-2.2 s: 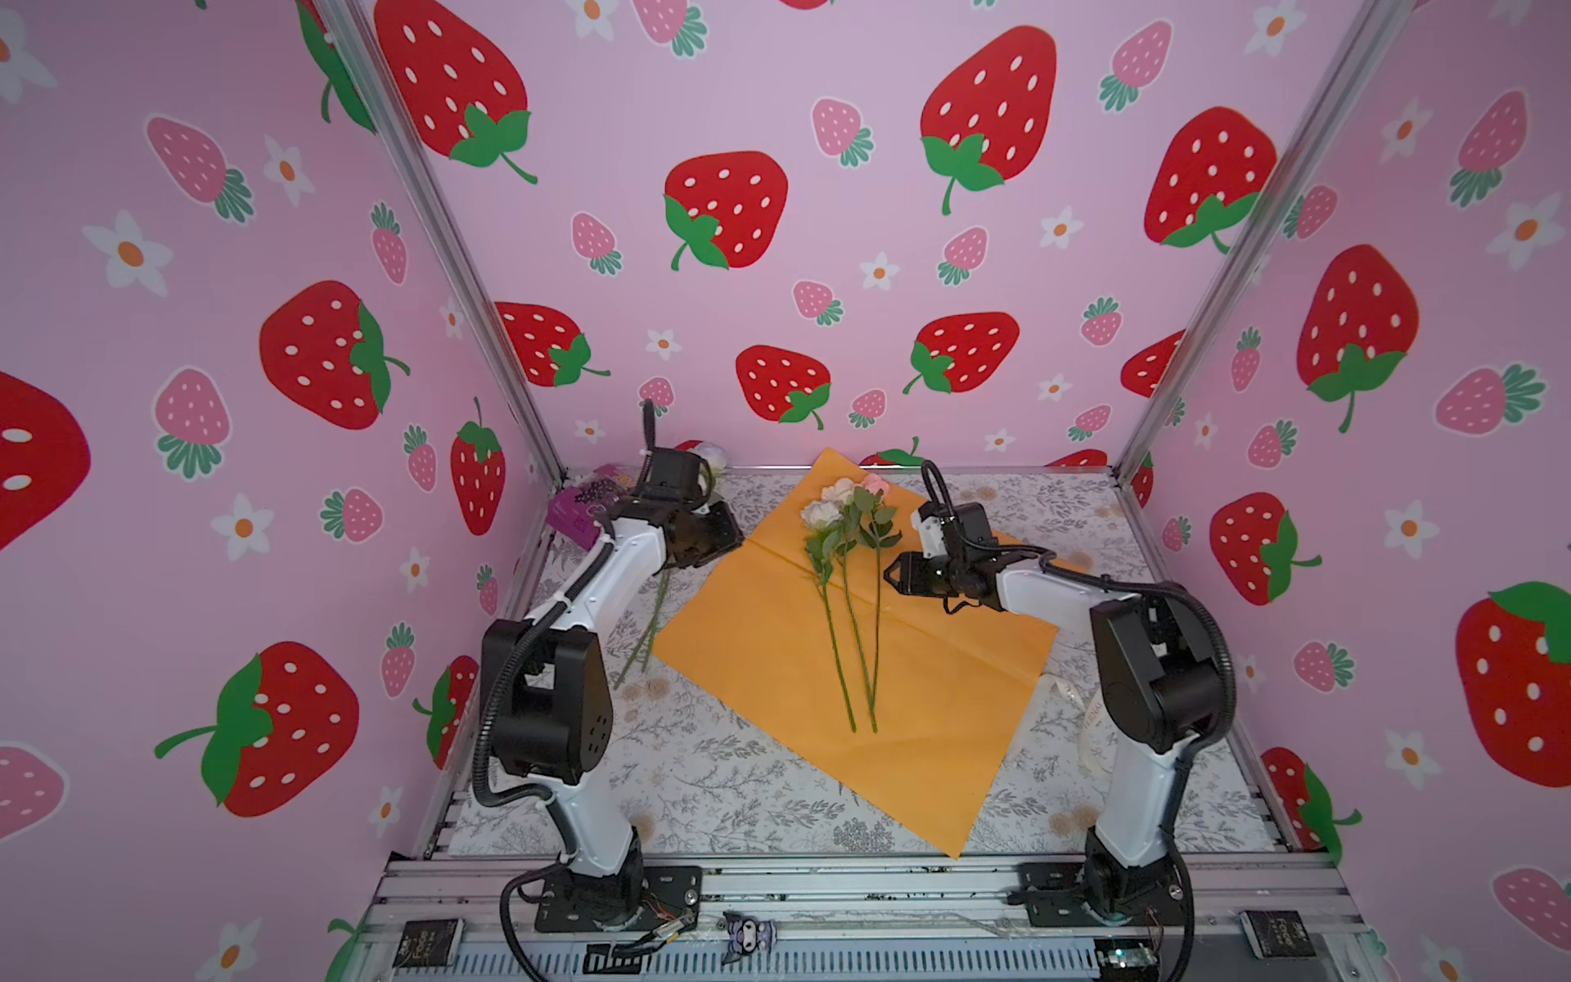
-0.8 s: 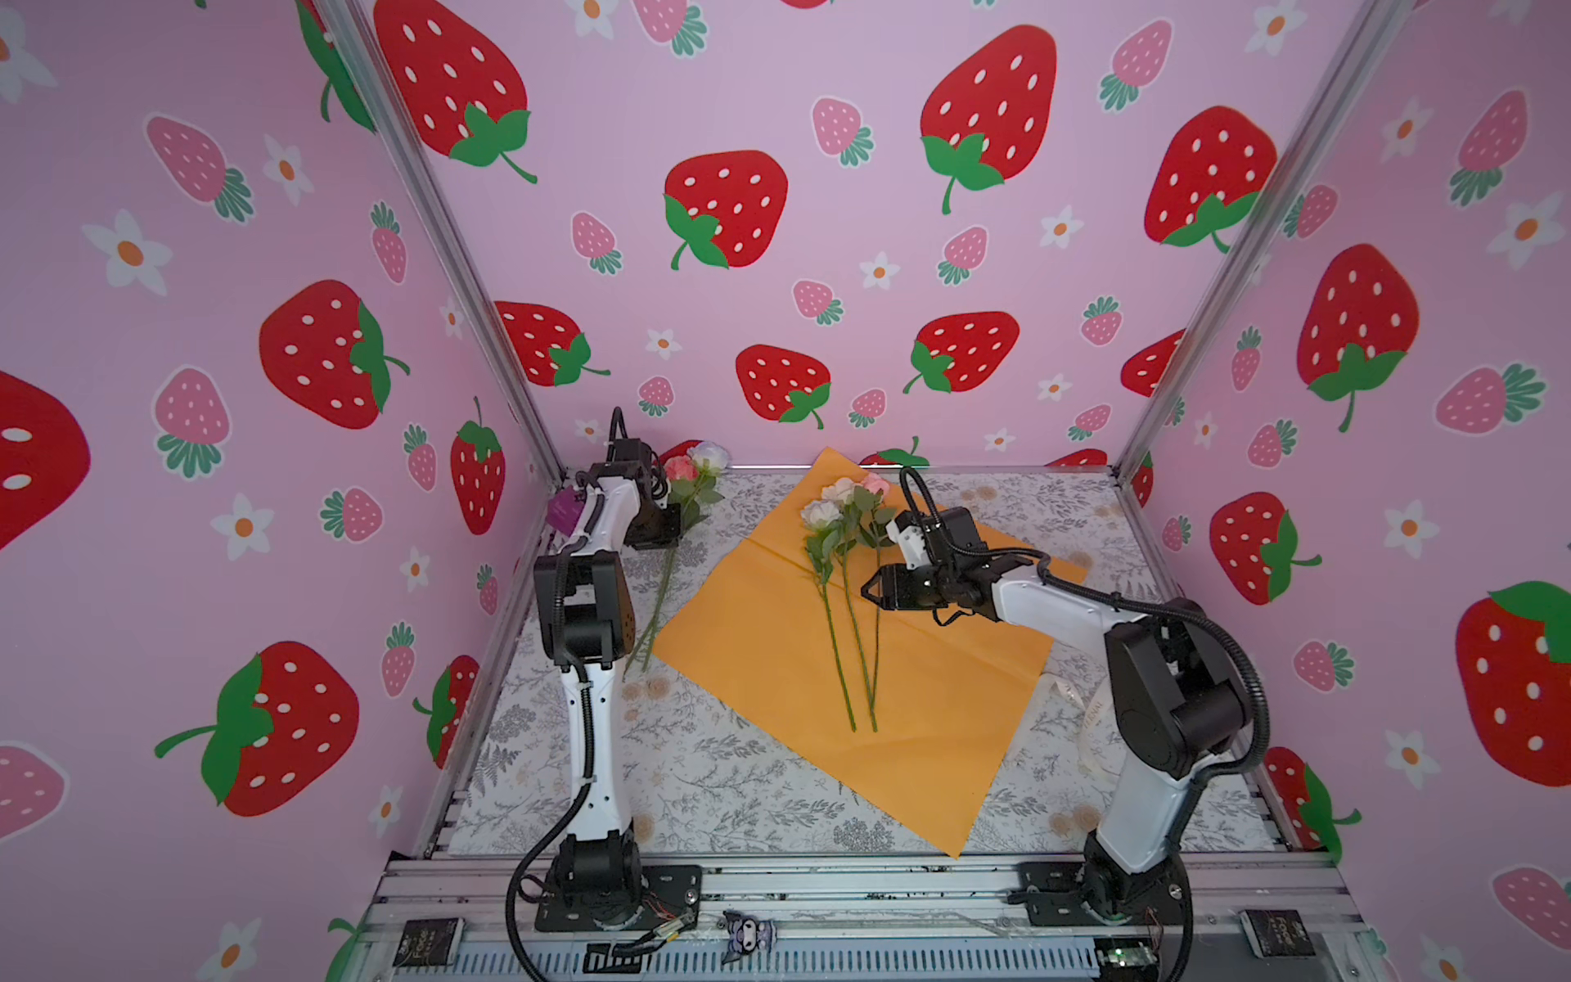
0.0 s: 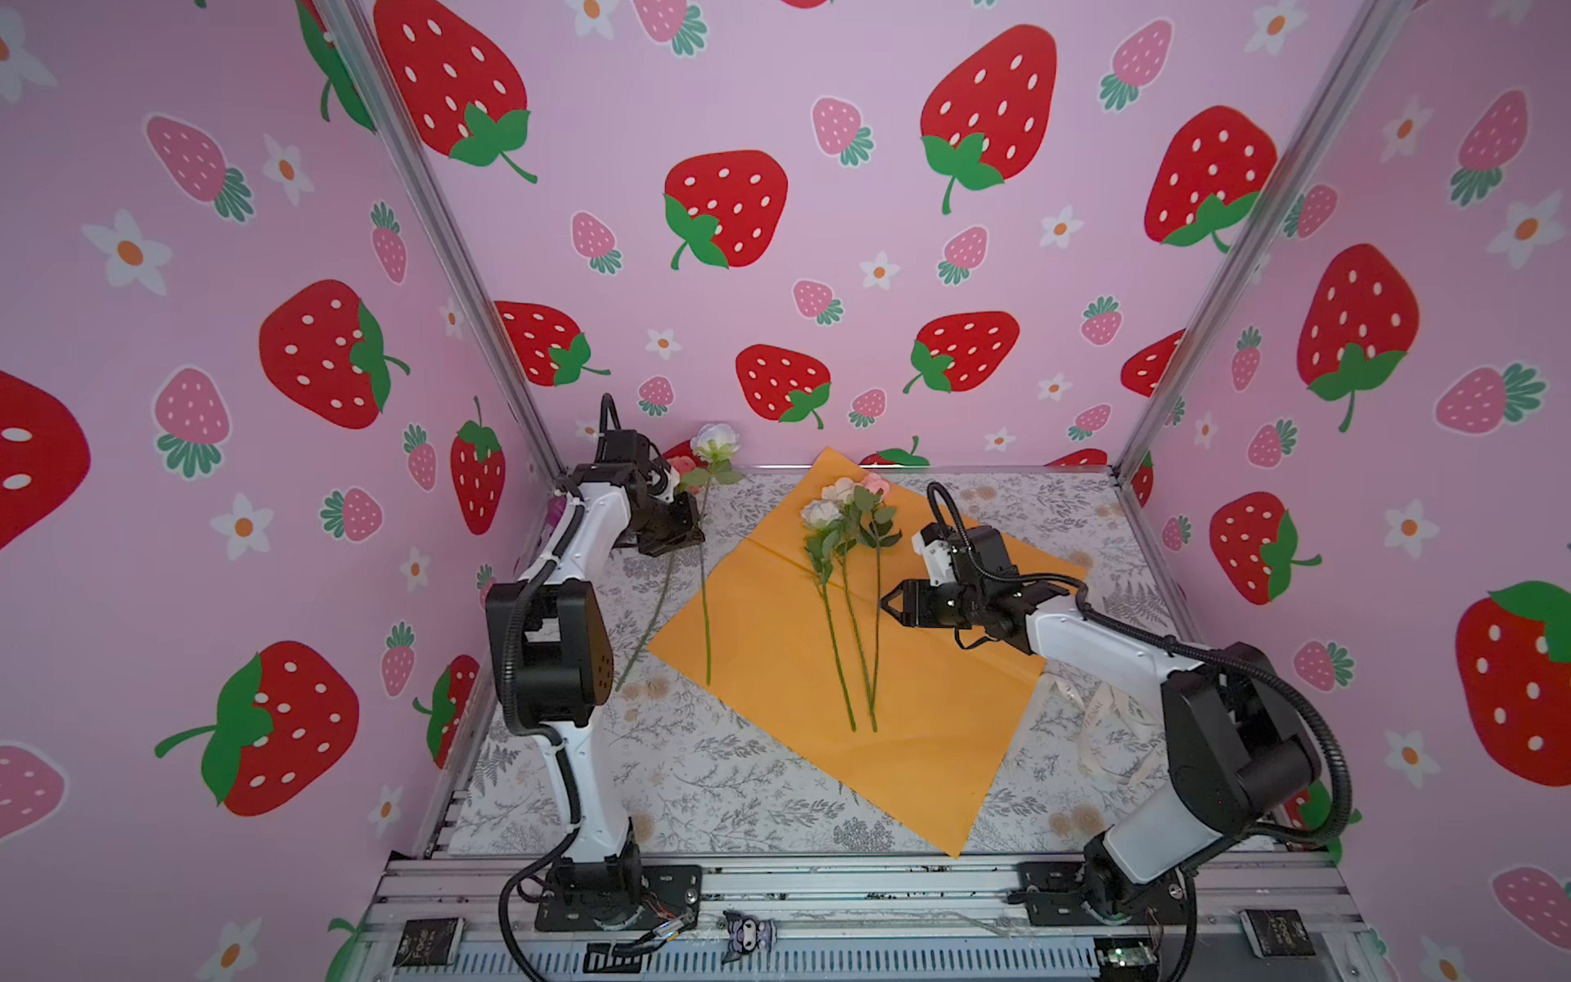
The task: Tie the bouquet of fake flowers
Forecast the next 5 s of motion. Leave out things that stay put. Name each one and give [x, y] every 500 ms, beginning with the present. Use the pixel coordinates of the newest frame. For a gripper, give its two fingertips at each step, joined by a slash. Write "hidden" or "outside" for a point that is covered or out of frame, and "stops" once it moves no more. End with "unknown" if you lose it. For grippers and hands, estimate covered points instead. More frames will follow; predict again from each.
white fake flower: [707, 530] [803, 558] [863, 578] stops
pink fake flower: [665, 555] [665, 555] [665, 555] [665, 555] [665, 555] [665, 555] [673, 550] [683, 543] [693, 537] [788, 548] [860, 568]
left gripper: [704, 533]/[700, 540] [802, 557]/[796, 566] [866, 579]/[857, 589] [877, 579]/[862, 591] [761, 543]/[744, 555] [700, 533]/[683, 546] [696, 530]/[682, 542] [701, 527]/[690, 538] [706, 524]/[698, 534] [793, 539]/[787, 547] [865, 558]/[859, 568]
right gripper: [881, 601]/[898, 624] [893, 609]/[911, 633] [899, 616]/[917, 640] [896, 619]/[916, 643] [878, 609]/[898, 633] [813, 595]/[839, 621] [814, 596]/[838, 624] [835, 602]/[856, 630] [855, 608]/[873, 637] [908, 612]/[923, 641] [921, 620]/[938, 648]

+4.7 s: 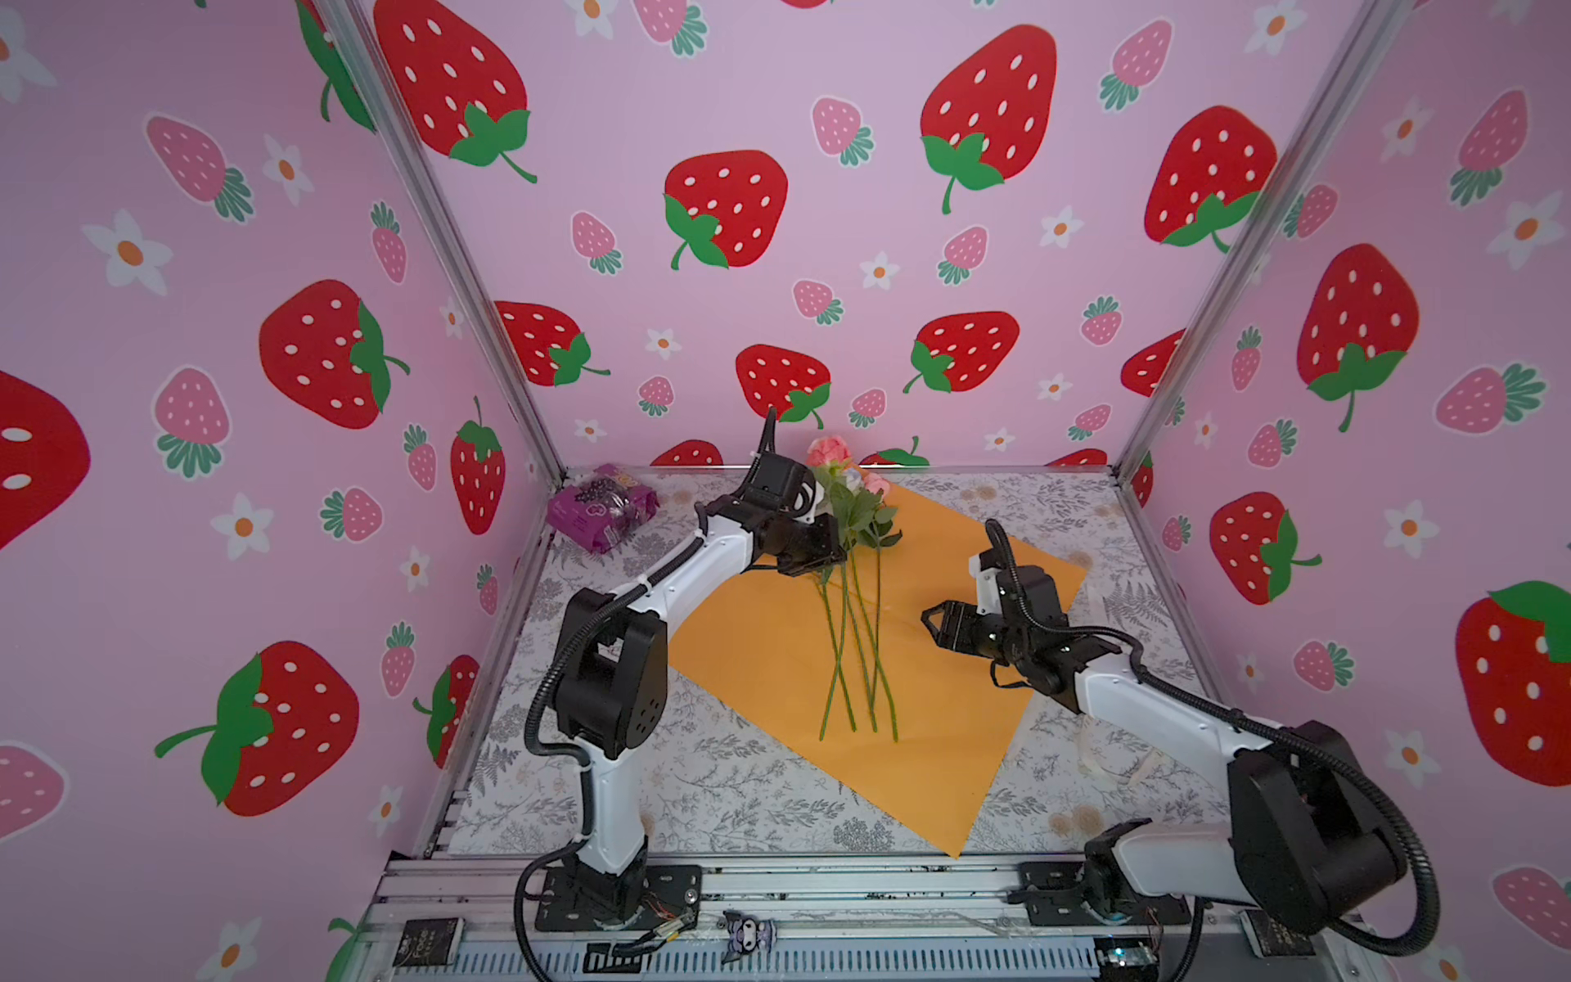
pink fake flower: [842, 562] [871, 572] [873, 574] [879, 582] stops
left gripper: [844, 552]/[840, 562] [879, 562]/[871, 572] [880, 564]/[873, 574] [879, 579]/[869, 589] [880, 576]/[865, 589] [859, 584]/[844, 599] [817, 653]/[805, 678] [810, 651]/[798, 678] [810, 654]/[798, 681] [835, 681]/[822, 705] [876, 724]/[862, 741]
right gripper: [923, 614]/[938, 643] [920, 624]/[938, 651] [917, 631]/[934, 656] [913, 636]/[933, 660] [920, 631]/[937, 656] [945, 609]/[960, 636] [965, 732]/[987, 756] [960, 786]/[987, 805] [918, 715]/[941, 735] [896, 679]/[919, 700] [889, 665]/[913, 687]

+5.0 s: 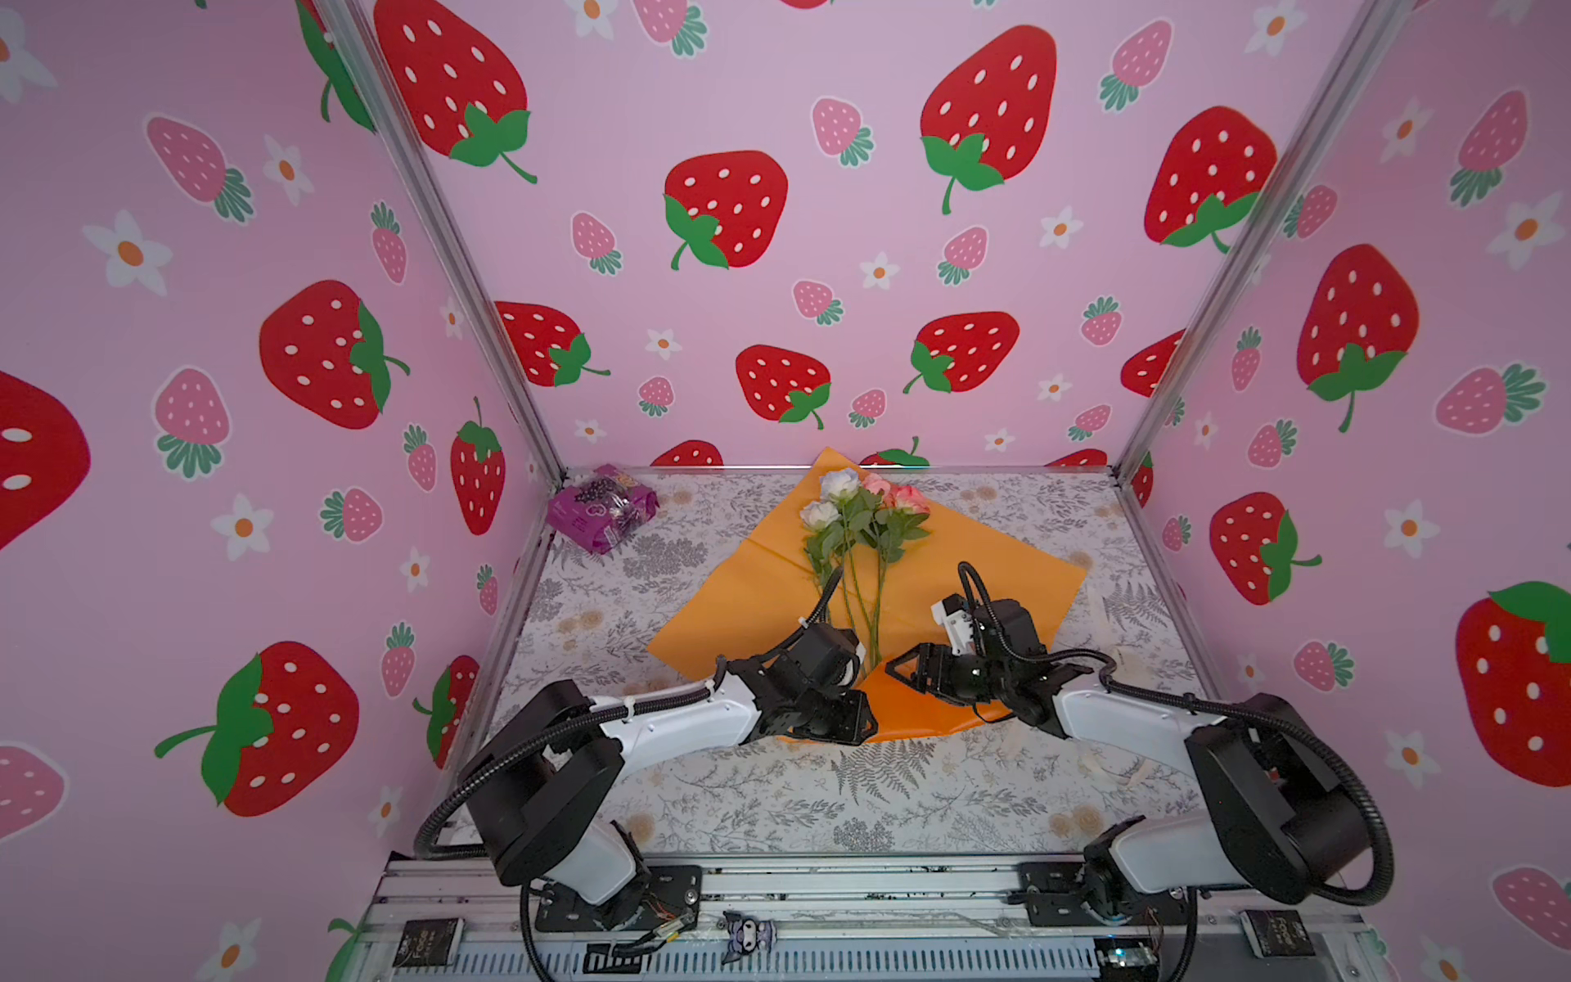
left gripper: [876, 724]/[862, 741] [869, 724]/[856, 741] [861, 724]/[850, 741] [857, 724]/[847, 741] [868, 724]/[858, 741] [906, 724]/[894, 741] [870, 736]/[860, 751] [843, 732]/[833, 747] [827, 729]/[817, 744] stops
right gripper: [889, 665]/[913, 687] [916, 670]/[940, 697] [943, 675]/[966, 706] [951, 697]/[974, 724] [946, 722]/[961, 740] [943, 714]/[958, 733] [946, 709]/[960, 729] [951, 708]/[963, 728] [957, 709]/[966, 729] [964, 714]/[969, 733] [984, 712]/[984, 732]

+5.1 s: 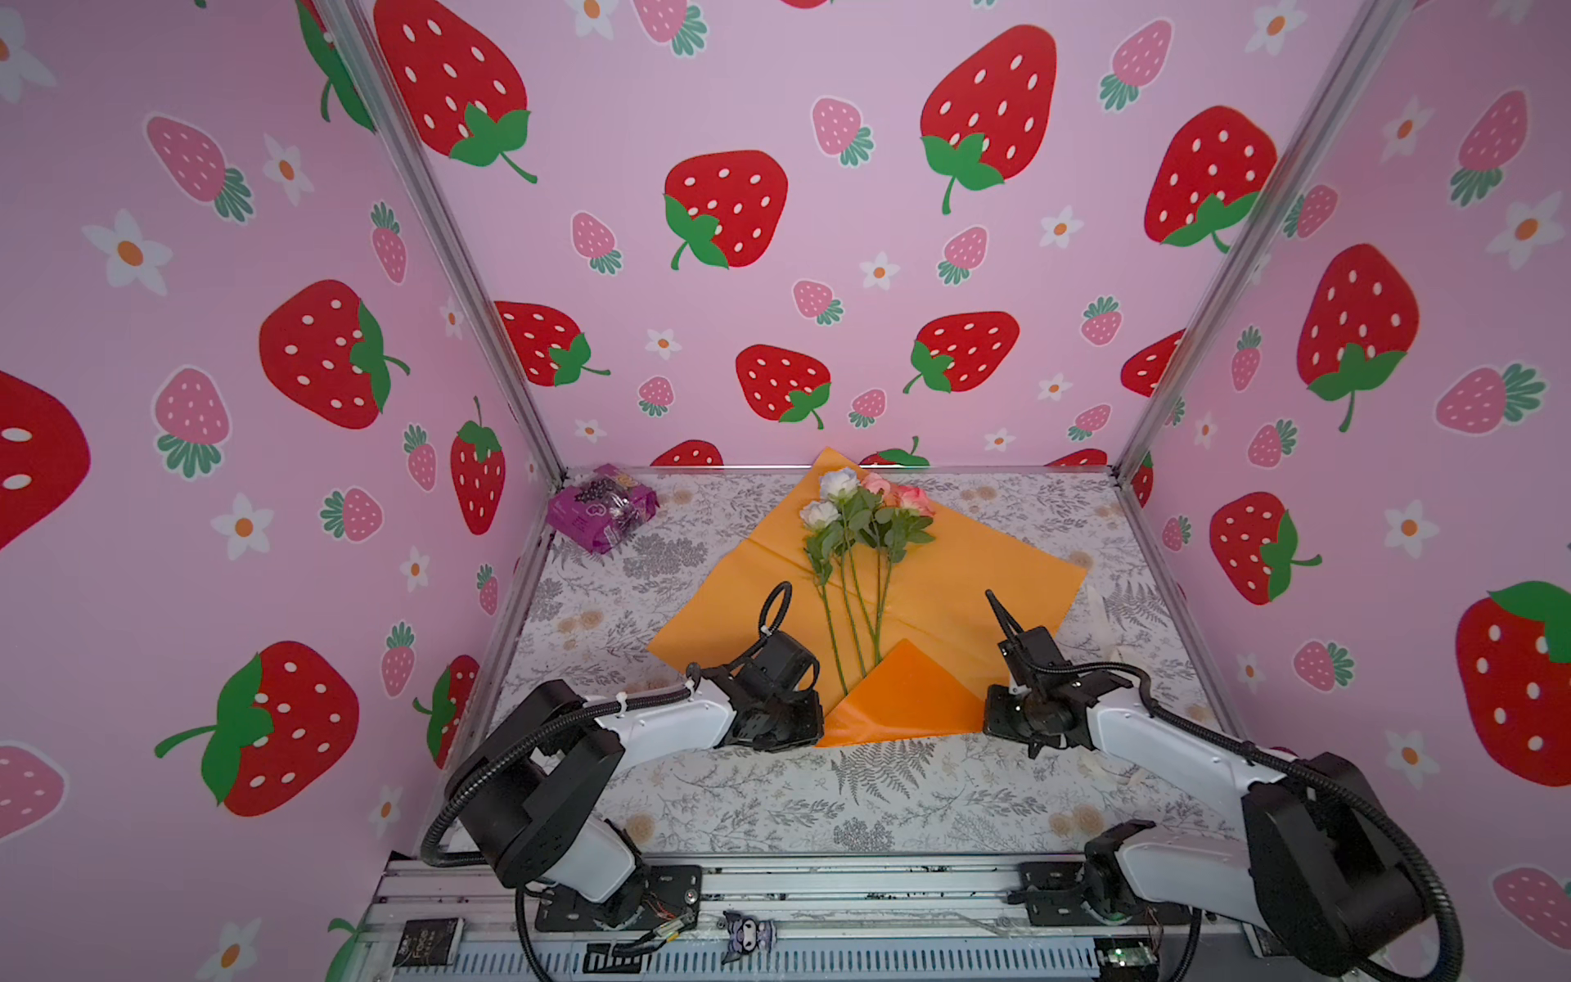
left gripper: [822, 729]/[813, 744] [817, 729]/[808, 744] [815, 729]/[805, 744] [815, 729]/[805, 744] [792, 714]/[779, 731] [749, 686]/[732, 707] [725, 656]/[702, 686] [748, 627]/[723, 660] [760, 619]/[731, 656] [765, 642]/[743, 665] [770, 655]/[757, 670]
right gripper: [987, 712]/[987, 732] [994, 709]/[994, 729] [927, 696]/[939, 717] [855, 703]/[874, 724] [843, 713]/[861, 733] stops

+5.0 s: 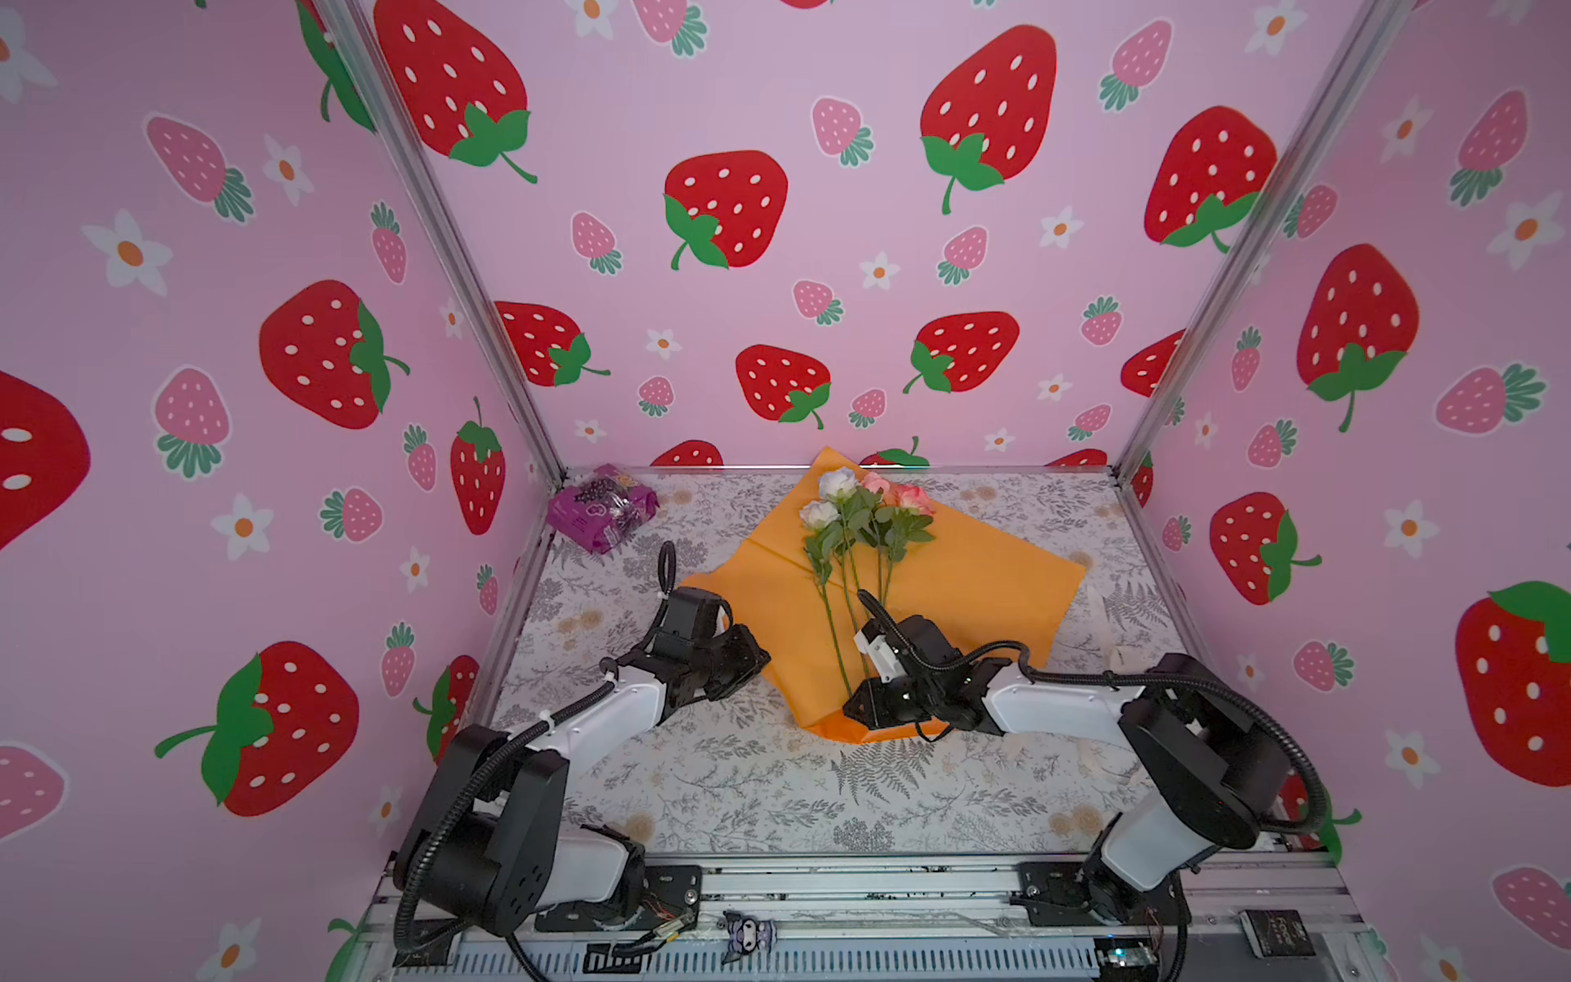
orange wrapping paper: [886, 604] [891, 604] [918, 601] [925, 601] [932, 601] stops
left gripper: [771, 655]/[758, 670] [776, 651]/[763, 665] [832, 619]/[822, 633] [860, 618]/[851, 632] [887, 617]/[880, 631] [899, 621]/[892, 635] [901, 619]/[894, 633] [901, 617]/[892, 632] [887, 610]/[873, 625] [879, 614]/[863, 629] [883, 629]/[867, 643]
right gripper: [842, 707]/[862, 727] [854, 719]/[871, 739] [862, 719]/[876, 739] [876, 719]/[891, 739] [890, 719]/[905, 739] [896, 706]/[917, 730] [897, 679]/[921, 710] [893, 677]/[917, 704] [904, 685]/[924, 712] stops

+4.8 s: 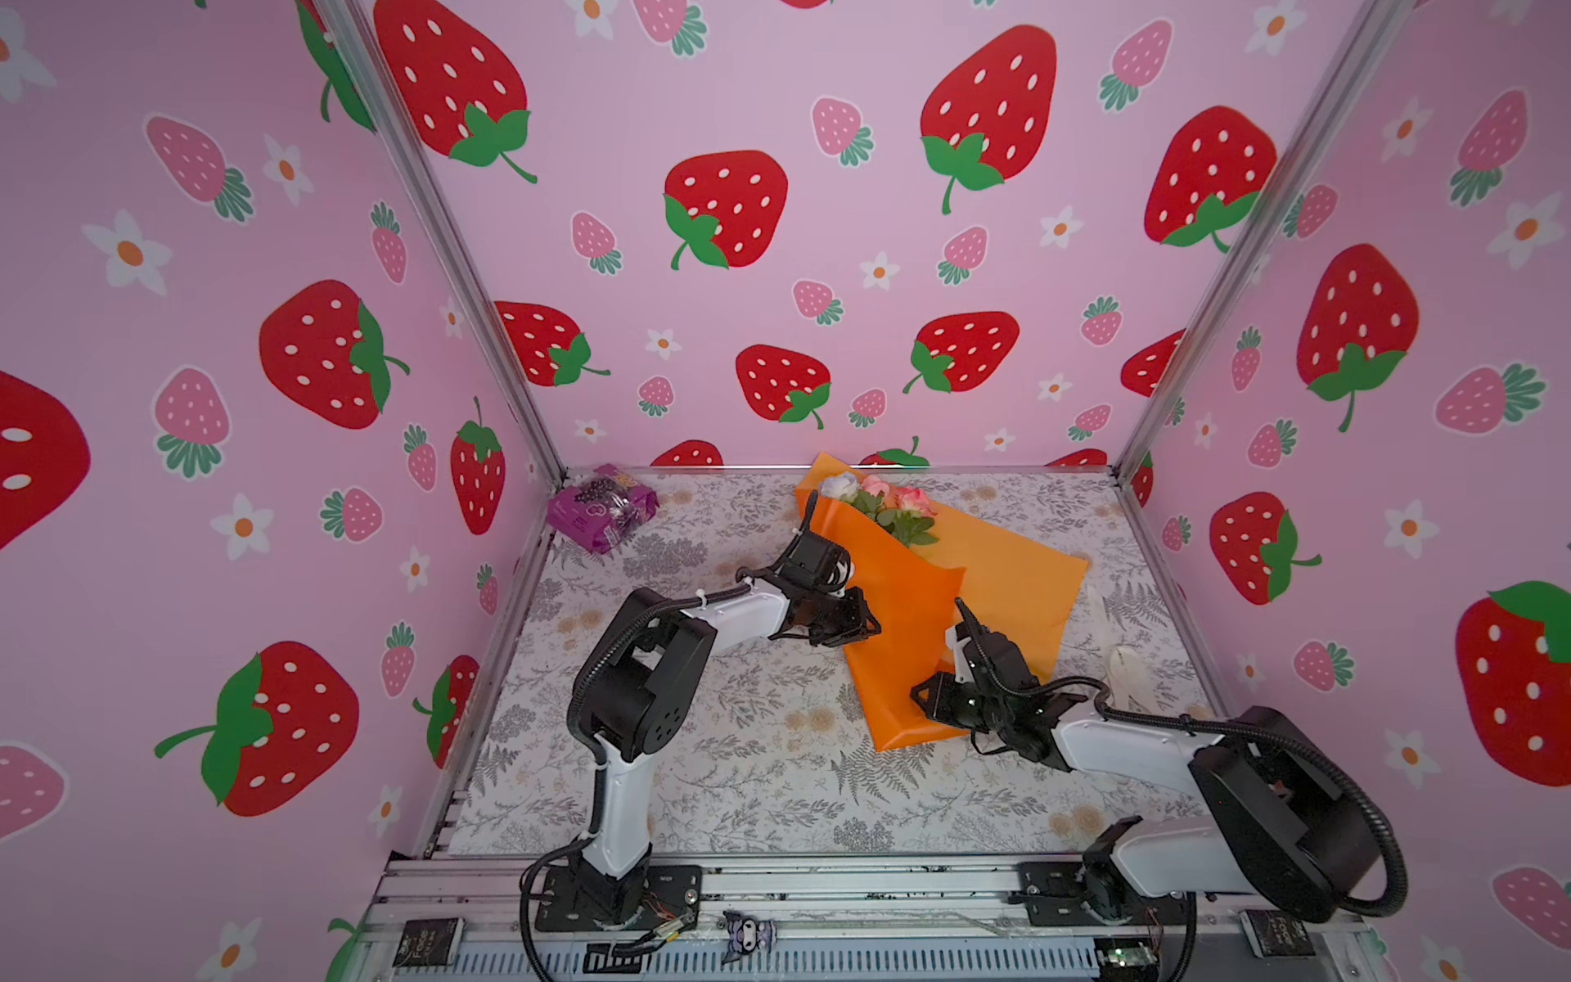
left gripper: [879, 626]/[864, 641] [889, 634]/[872, 647] [891, 638]/[874, 650] [891, 617]/[872, 629] [849, 579]/[825, 599] [840, 565]/[815, 582] [820, 540]/[797, 557] [801, 522]/[781, 539] [801, 517]/[781, 534] [855, 575]/[832, 591] [897, 650]/[879, 662]
right gripper: [911, 692]/[930, 717] [890, 676]/[916, 705] [868, 694]/[892, 718] [876, 717]/[896, 737] [879, 722]/[898, 741] [881, 722]/[898, 741] [881, 722]/[898, 741] [881, 722]/[898, 741] [881, 721]/[898, 740] [895, 715]/[914, 735] [962, 692]/[982, 717]

